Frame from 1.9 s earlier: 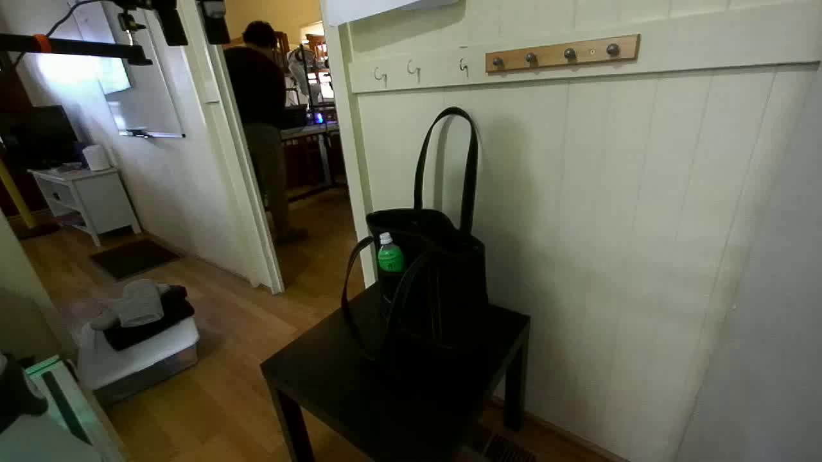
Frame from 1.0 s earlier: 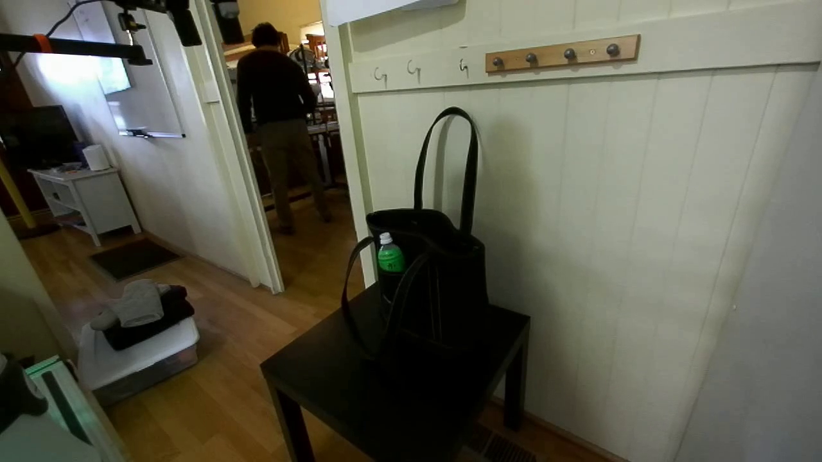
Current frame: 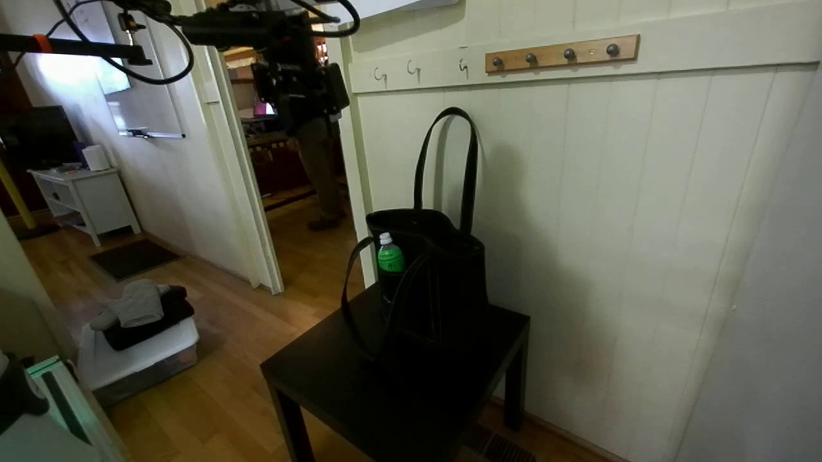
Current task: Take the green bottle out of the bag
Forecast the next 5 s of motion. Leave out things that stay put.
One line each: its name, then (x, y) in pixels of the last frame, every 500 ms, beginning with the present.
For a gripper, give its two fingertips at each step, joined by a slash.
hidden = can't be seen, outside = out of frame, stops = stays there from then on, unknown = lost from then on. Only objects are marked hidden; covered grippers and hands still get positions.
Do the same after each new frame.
gripper: (334, 136)/(292, 131) (337, 142)/(296, 136) (351, 176)/(314, 168) (377, 203)/(343, 199) (388, 216)/(357, 213) (380, 229)/(351, 226) (381, 231)/(353, 227) (386, 237)/(358, 233) (395, 235)/(368, 233) (393, 238)/(381, 238) (396, 237)/(387, 237)

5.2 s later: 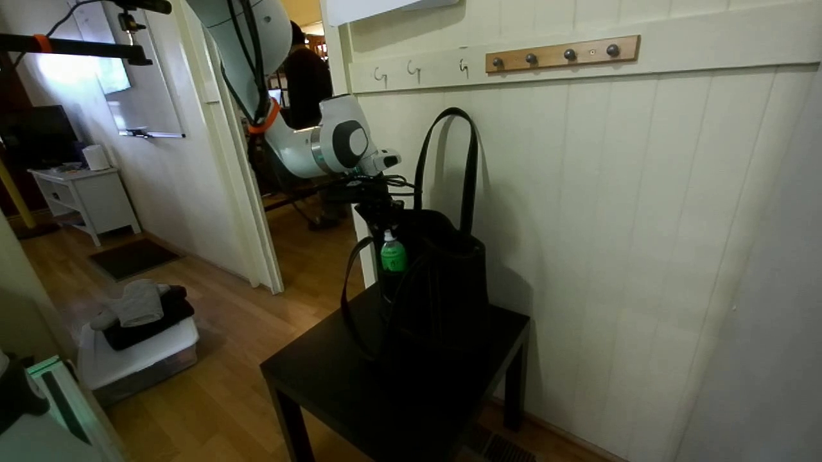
green bottle with white cap: (396, 267) (392, 256) (394, 241) (392, 236) (389, 231) (386, 226) (361, 236) (330, 254) (332, 280) (338, 311) (356, 337)
gripper: (396, 234)/(386, 234) (389, 224)/(379, 224) (387, 210)/(377, 212) (380, 201)/(370, 203) (374, 194)/(364, 197) (370, 188)/(359, 191) (348, 199)/(337, 200) (325, 218)/(313, 217) (335, 240)/(323, 238) (338, 268)/(326, 266) (360, 297)/(348, 295)

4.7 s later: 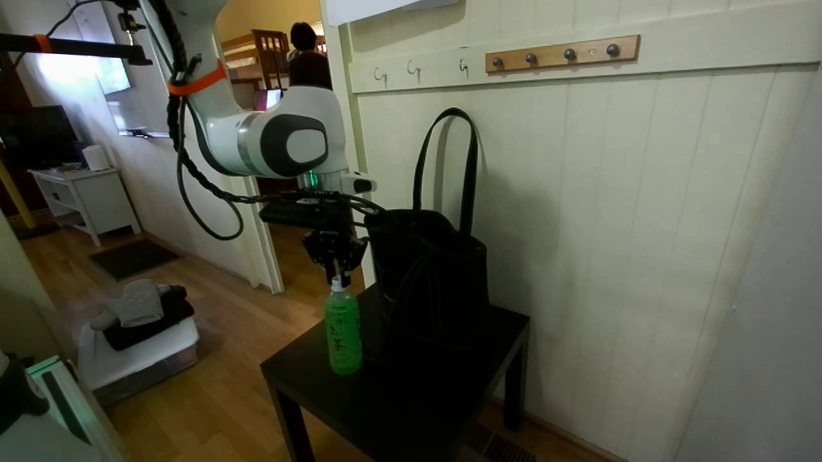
green bottle with white cap: (342, 327) (368, 347) (373, 352) (372, 359) (371, 363) stops
gripper: (347, 283)/(334, 281) (369, 303)/(356, 301) (374, 312)/(363, 309) (369, 324)/(358, 319) (371, 330)/(361, 324) (374, 331)/(364, 326) (379, 333)/(361, 323) (385, 331)/(356, 317) (382, 316)/(353, 303) (371, 290)/(341, 279) (361, 270)/(330, 261)

